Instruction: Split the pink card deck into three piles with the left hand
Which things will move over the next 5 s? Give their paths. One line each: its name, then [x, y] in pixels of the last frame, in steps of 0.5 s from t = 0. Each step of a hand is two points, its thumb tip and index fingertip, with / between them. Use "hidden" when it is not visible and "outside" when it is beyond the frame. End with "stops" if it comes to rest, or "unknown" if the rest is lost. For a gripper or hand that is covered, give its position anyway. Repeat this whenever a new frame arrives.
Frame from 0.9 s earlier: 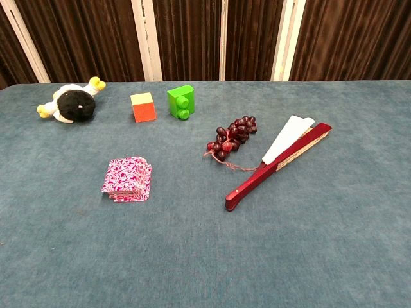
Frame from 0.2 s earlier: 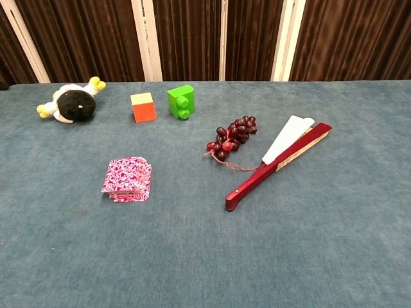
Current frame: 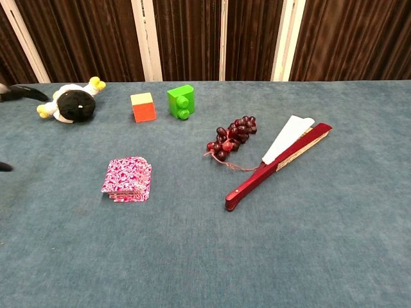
pink patterned card packet: [124, 175] [124, 175] [126, 175] [134, 171] [116, 153] [69, 175] [65, 186] stops
pink patterned card packet: [131, 176] [131, 176] [131, 176] [134, 175] [134, 175] [134, 175] [134, 175] [134, 175] [135, 173] stops
left robot hand: [12, 169]/[49, 100] [96, 192]/[125, 139] [112, 198]/[137, 153] [119, 193]/[143, 153] [103, 178]/[127, 135] [57, 200]/[84, 156] [46, 207]/[81, 151] [75, 187]/[103, 136] [103, 190]/[126, 148] [122, 193]/[142, 156] [125, 192]/[145, 154]

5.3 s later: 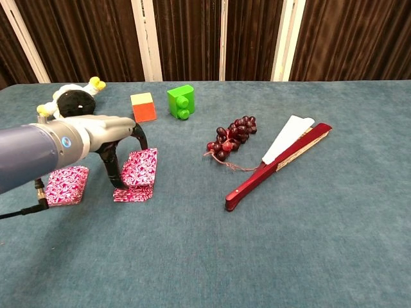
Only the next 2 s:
pink patterned card packet: [139, 167] [117, 165] [100, 196] [99, 221] [101, 221]
left robot hand: [126, 188]/[145, 150] [100, 188]/[125, 146] [74, 221]/[114, 166] [59, 241]/[110, 172] [49, 227]/[98, 155]

